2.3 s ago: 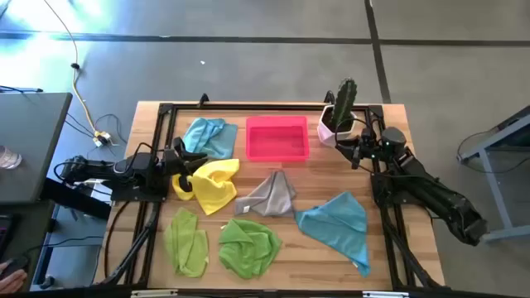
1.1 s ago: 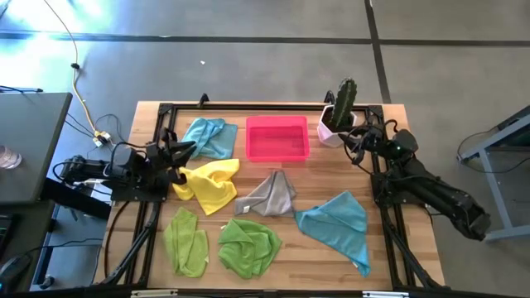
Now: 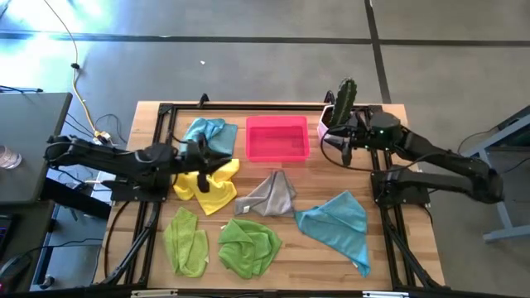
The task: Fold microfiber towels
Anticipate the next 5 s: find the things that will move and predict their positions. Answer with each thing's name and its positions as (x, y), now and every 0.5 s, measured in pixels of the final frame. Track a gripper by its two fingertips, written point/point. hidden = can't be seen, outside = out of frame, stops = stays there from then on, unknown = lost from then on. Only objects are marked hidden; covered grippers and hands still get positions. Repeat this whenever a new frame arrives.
large blue microfiber towel: (340, 228) (340, 228) (340, 228) (340, 228) (353, 230) (364, 232) stops
green microfiber towel: (248, 247) (248, 247) (248, 247) (248, 247) (248, 247) (248, 247) (248, 247) (244, 248) (222, 246) (198, 234) (179, 223)
pale lime microfiber towel: (185, 244) (185, 244) (185, 244) (185, 244) (185, 244) (185, 244) (185, 244) (185, 244) (177, 246) (173, 244) (171, 241)
robot's left gripper: (233, 157)/(233, 161) (251, 198)/(250, 202) (252, 224)/(251, 228) (246, 235)/(245, 238) (244, 238)/(243, 242) (245, 241)/(244, 245) (257, 252)/(256, 255) (242, 251)/(241, 255) (218, 251)/(218, 254) (194, 236)/(195, 239) (189, 222)/(190, 225)
robot's right gripper: (323, 140)/(325, 134) (314, 167)/(315, 160) (319, 211)/(319, 205) (323, 220)/(322, 213) (344, 220)/(345, 213) (355, 214)/(355, 206) (322, 214)/(322, 205) (318, 217)/(317, 208) (317, 217)/(316, 209) (317, 217)/(316, 208) (306, 212)/(305, 203)

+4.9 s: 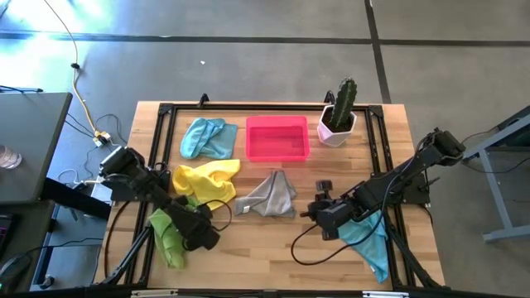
robot's left gripper: (184, 222)/(185, 225) (222, 218)/(223, 222) (244, 205)/(245, 214) (239, 206)/(240, 214) (240, 208)/(240, 212) (243, 211)/(243, 211) (250, 212)/(250, 212) (249, 215)/(249, 215) (241, 217)/(241, 217) (234, 217)/(234, 217) (233, 219)/(233, 219)
robot's right gripper: (310, 215)/(309, 206) (294, 200)/(295, 190) (287, 200)/(287, 188) (285, 199)/(284, 187) (284, 199)/(284, 187) (284, 199)/(283, 187) (271, 211)/(267, 199) (261, 206)/(258, 194) (264, 199)/(260, 190) (265, 195)/(262, 189) (261, 191)/(258, 185)

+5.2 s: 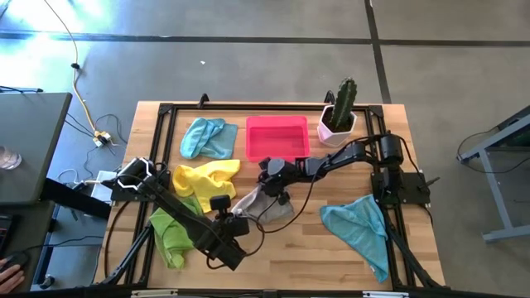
gray microfiber towel: (266, 204) (265, 204) (266, 199) (269, 183) (273, 166) (275, 153) (278, 161) (281, 192) (282, 211) stops
robot's left gripper: (233, 219)/(233, 219) (234, 218)/(234, 218) (234, 217)/(234, 217) (230, 193)/(230, 193) (242, 171)/(242, 171) (240, 135)/(240, 135) (245, 177)/(245, 177) (248, 228)/(248, 228) (249, 231)/(249, 231) (248, 211)/(248, 211) (247, 211)/(247, 211)
robot's right gripper: (261, 189)/(258, 183) (262, 185)/(259, 178) (262, 179)/(262, 178) (278, 157)/(278, 157) (296, 146)/(296, 146) (297, 122)/(297, 122) (303, 170)/(303, 170) (310, 218)/(310, 218) (313, 231)/(313, 231) (306, 220)/(305, 214) (285, 217)/(282, 210)

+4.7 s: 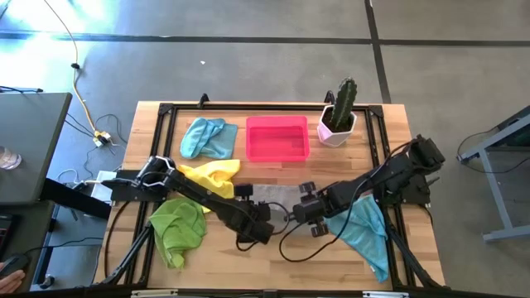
robot's right gripper: (303, 216)/(301, 208) (281, 217)/(278, 211) (286, 220)/(283, 214) (270, 215)/(267, 209) (293, 220)/(290, 215) (305, 219)/(302, 213) (274, 212)/(271, 206) (286, 223)/(282, 218) (313, 228)/(309, 223) (316, 226)/(312, 222) (317, 225)/(315, 223)

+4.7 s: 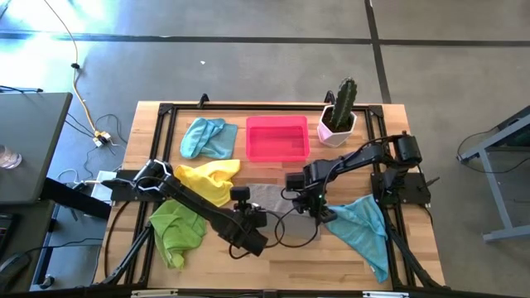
gray microfiber towel: (282, 211) (283, 209) (283, 207) (282, 204) (280, 200) (279, 197) stops
robot's left gripper: (248, 207)/(248, 207) (249, 205)/(249, 205) (251, 192)/(251, 192) (250, 179)/(250, 179) (250, 174)/(250, 174) (250, 168)/(250, 168) (254, 169)/(254, 169) (253, 171)/(253, 172) (249, 166)/(250, 173) (251, 186)/(251, 193) (254, 195)/(254, 199)
robot's right gripper: (318, 226)/(315, 222) (317, 222)/(317, 222) (317, 209)/(317, 209) (315, 196)/(315, 196) (311, 188)/(311, 188) (311, 189)/(311, 189) (313, 189)/(313, 189) (318, 187)/(317, 181) (324, 189)/(323, 181) (310, 196)/(310, 188) (311, 201)/(310, 192)

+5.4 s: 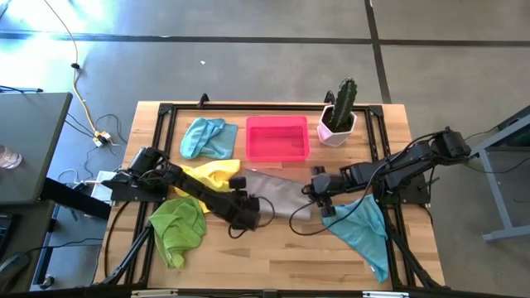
gray microfiber towel: (275, 195) (271, 192) (273, 203) (274, 206) stops
robot's left gripper: (245, 196)/(245, 199) (247, 178)/(246, 181) (276, 216)/(276, 220) (284, 245)/(283, 249) (290, 244)/(290, 248) (289, 249)/(288, 255) (294, 244)/(291, 252) (291, 238)/(290, 245) (293, 240)/(293, 240) (297, 230)/(297, 230) (299, 230)/(299, 230)
robot's right gripper: (309, 201)/(306, 192) (304, 192)/(302, 184) (310, 215)/(308, 207) (314, 230)/(310, 221) (319, 232)/(316, 223) (321, 233)/(318, 224) (322, 234)/(319, 225) (323, 234)/(319, 225) (317, 230)/(313, 221) (305, 238)/(300, 229) (303, 234)/(300, 224)

